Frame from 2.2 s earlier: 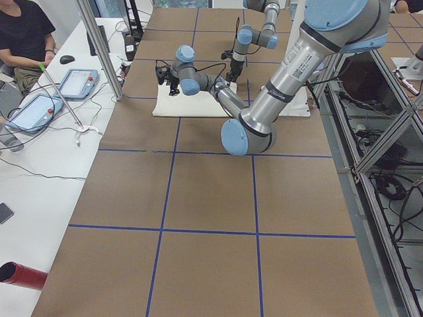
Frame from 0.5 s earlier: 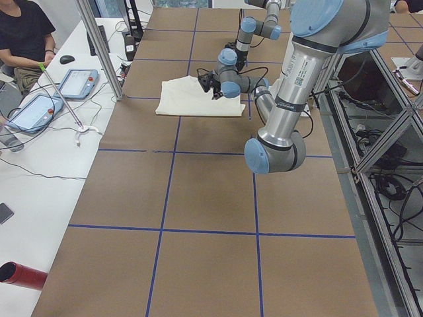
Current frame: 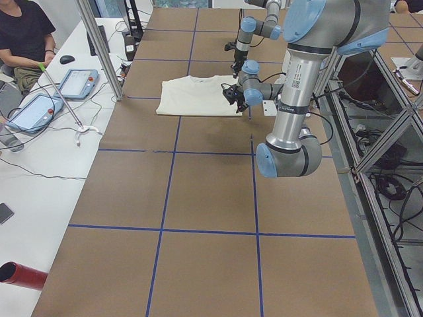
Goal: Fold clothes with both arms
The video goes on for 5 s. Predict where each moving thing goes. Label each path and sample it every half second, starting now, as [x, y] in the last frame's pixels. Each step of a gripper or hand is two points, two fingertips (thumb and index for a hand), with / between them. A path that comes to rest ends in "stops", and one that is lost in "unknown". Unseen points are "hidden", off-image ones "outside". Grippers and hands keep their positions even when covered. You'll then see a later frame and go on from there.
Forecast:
cream shirt: [200, 97] [200, 97] [200, 97] [201, 96] [203, 95] [205, 94] [200, 95] [196, 96] [191, 97] [187, 97] [184, 98]
robot's left gripper: [237, 112]/[231, 105] [242, 116]/[237, 109] [243, 116]/[239, 112] [241, 110]/[241, 110] [244, 95]/[244, 95] [237, 86]/[236, 85] [220, 90]/[220, 89] [203, 90]/[202, 89] [188, 95]/[188, 94] [178, 97]/[178, 97] [169, 95]/[169, 92]
robot's right gripper: [235, 78]/[235, 78] [235, 78]/[235, 78] [235, 78]/[235, 78] [235, 78]/[236, 78] [241, 76]/[241, 76] [234, 67]/[234, 67] [215, 65]/[216, 65] [202, 69]/[202, 69] [191, 75]/[191, 75] [184, 80]/[184, 79] [182, 80]/[182, 80]

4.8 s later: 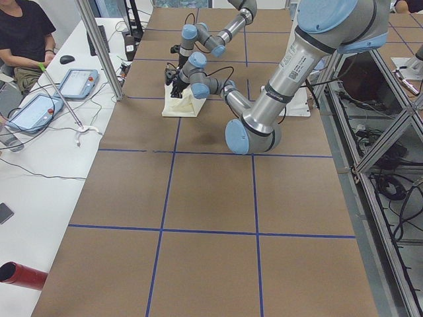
robot's left gripper: [173, 97]/[172, 95] [166, 95]/[165, 87] [172, 101]/[172, 100] [183, 106]/[183, 106] [194, 106]/[194, 106] [206, 105]/[206, 105] [214, 106]/[214, 106] [196, 103]/[196, 102] [179, 104]/[180, 101] [171, 106]/[171, 102] [171, 108]/[171, 103]

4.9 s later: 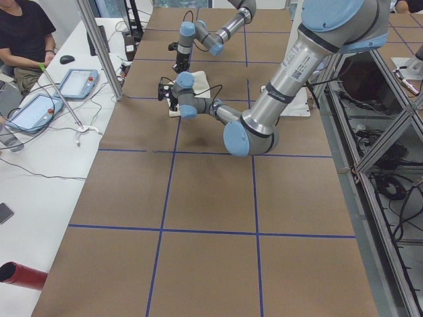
robot's left gripper: [171, 108]/[171, 103] [176, 109]/[176, 102] [179, 108]/[179, 105] [172, 103]/[172, 102] [169, 105]/[169, 105] [166, 108]/[166, 107] [163, 111]/[164, 101] [163, 136]/[166, 126] [152, 170]/[160, 160] [159, 189]/[171, 171] [178, 207]/[188, 187]
robot's right gripper: [180, 78]/[180, 78] [180, 78]/[180, 78] [180, 78]/[180, 78] [178, 77]/[178, 77] [177, 77]/[177, 77] [174, 79]/[178, 78] [172, 73]/[182, 69] [183, 49]/[188, 44] [192, 22]/[193, 16] [201, 11]/[202, 6] [208, 9]/[208, 4]

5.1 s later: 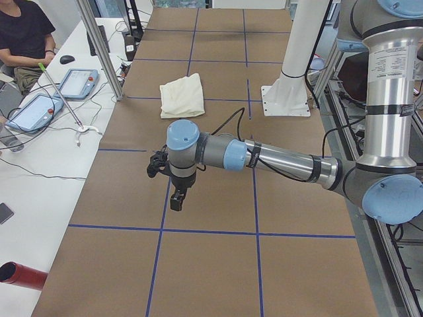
hand on the left: [45, 60]/[50, 63] [56, 42]/[62, 44] [56, 42]/[62, 44] [55, 44]/[60, 47] [54, 45]/[59, 48] [54, 47]/[59, 49] [53, 48]/[58, 51] [52, 50]/[57, 53] [50, 52]/[56, 55] stops
robot's left gripper: [180, 207]/[190, 186] [184, 197]/[193, 176] [184, 196]/[193, 175] [190, 201]/[199, 180] [190, 194]/[199, 174] [189, 191]/[198, 170] [191, 197]/[199, 176] [188, 205]/[196, 183] [187, 203]/[195, 181] [186, 195]/[196, 173] [179, 205]/[188, 183]

